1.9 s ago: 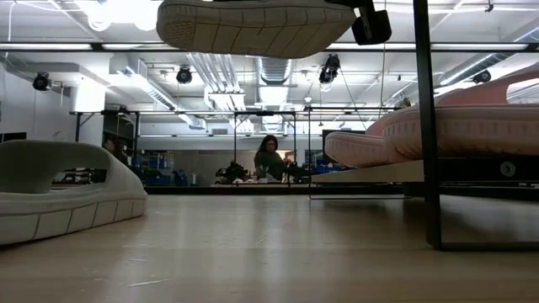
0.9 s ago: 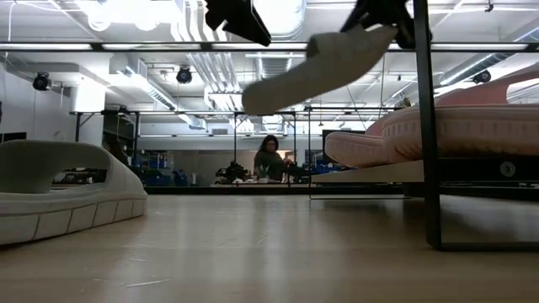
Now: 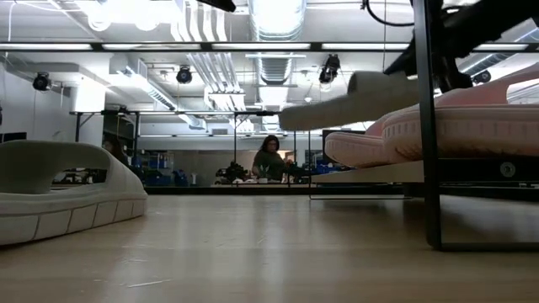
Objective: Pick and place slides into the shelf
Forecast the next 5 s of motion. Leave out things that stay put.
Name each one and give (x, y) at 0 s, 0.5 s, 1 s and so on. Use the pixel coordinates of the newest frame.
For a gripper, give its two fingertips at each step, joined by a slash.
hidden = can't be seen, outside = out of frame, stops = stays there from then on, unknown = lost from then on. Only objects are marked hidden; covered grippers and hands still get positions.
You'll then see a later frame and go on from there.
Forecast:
grey slide sandal: (357, 104) (370, 130) (372, 137) (375, 144) (376, 148) (376, 153) stops
robot's right gripper: (385, 74)/(385, 74) (398, 99)/(398, 99) (404, 112)/(404, 112) (407, 117)/(407, 117) (408, 123)/(408, 123) (406, 135)/(406, 135) (406, 138)/(406, 138) (405, 136)/(407, 143) (409, 134)/(414, 145) (415, 138)/(420, 146) (415, 122)/(420, 130)

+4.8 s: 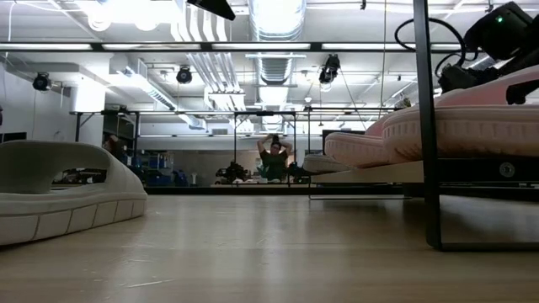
robot's left gripper: (227, 16)/(231, 17) (231, 15)/(235, 16) (230, 29)/(233, 25) (184, 41)/(185, 29) (136, 10)/outside (95, 57)/(81, 55) (78, 106)/(64, 115) (84, 97)/(77, 105) (52, 102)/(29, 110) (53, 146)/(35, 159) (77, 155)/(65, 169)
robot's right gripper: (419, 136)/(424, 144) (399, 74)/(403, 85) (403, 25)/(403, 36) (401, 33)/(401, 44) (401, 34)/(401, 45) (400, 35)/(401, 46) (397, 41)/(399, 52) (387, 56)/(390, 67) (386, 53)/(388, 64) (385, 52)/(388, 62) (384, 48)/(386, 59)

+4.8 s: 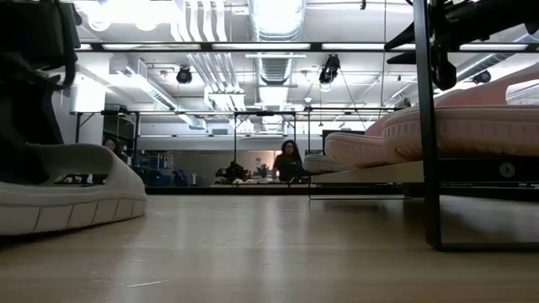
grey slide sandal: (55, 191) (55, 183) (74, 142) (114, 61) (178, 10) (232, 0) (238, 0) stops
robot's left gripper: (65, 157)/(50, 171) (77, 161)/(74, 165) (81, 138)/(80, 138) (137, 41)/(137, 41) (212, 1)/(212, 1) outside outside outside outside outside outside
robot's right gripper: (385, 50)/(387, 60) (384, 48)/(386, 59) (384, 45)/(387, 57) (389, 26)/(392, 52) (379, 12)/(386, 46) outside outside outside outside outside outside

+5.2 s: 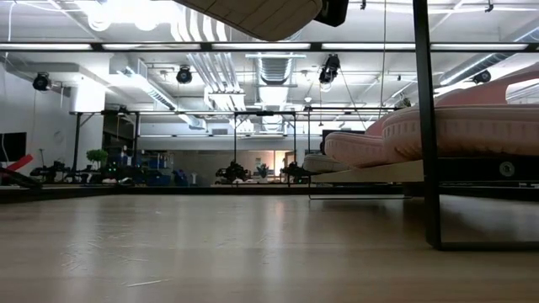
grey slide sandal: (238, 2) (233, 2) (233, 7) (255, 30) (292, 71) (321, 50) (348, 53) (368, 74) (376, 95) (384, 115) (391, 134)
robot's left gripper: outside outside outside outside (240, 2)/(243, 7) outside outside outside outside outside outside
robot's right gripper: outside outside outside outside (328, 27)/(328, 27) (356, 32)/(356, 32) (384, 32)/(384, 32) (414, 51)/(414, 51) (422, 82)/(422, 82) (432, 98)/(432, 98) (441, 108)/(441, 108)

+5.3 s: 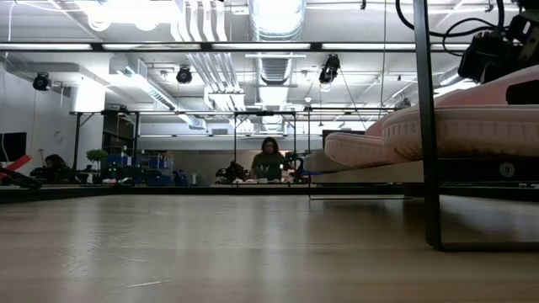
robot's left gripper: outside outside outside outside outside outside outside outside outside outside (222, 23)/(222, 23)
robot's right gripper: (450, 117)/(450, 117) (458, 142)/(458, 142) (471, 143)/(470, 153) (462, 84)/(460, 100) outside outside outside outside (446, 12)/(446, 12) (443, 2)/(443, 2) (427, 29)/(427, 29)

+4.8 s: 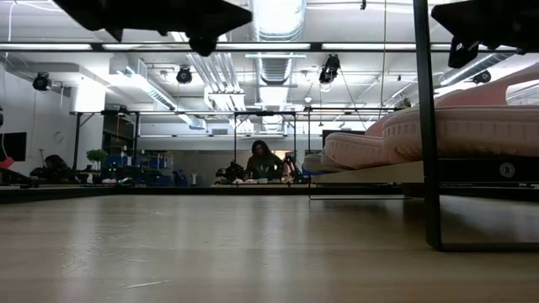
robot's left gripper: (250, 15)/(250, 15) (182, 44)/(182, 44) (162, 79)/(162, 79) (147, 86)/(147, 86) (134, 79)/(134, 79) (136, 78)/(136, 78) (136, 79)/(136, 79) (136, 83)/(136, 83) (124, 73)/(124, 73) stops
robot's right gripper: (433, 12)/(433, 12) (420, 39)/(420, 39) (416, 36)/(416, 36) (410, 46)/(410, 46) (401, 40)/(401, 40) (405, 40)/(405, 40) (427, 46)/(427, 46) (427, 68)/(427, 68) stops

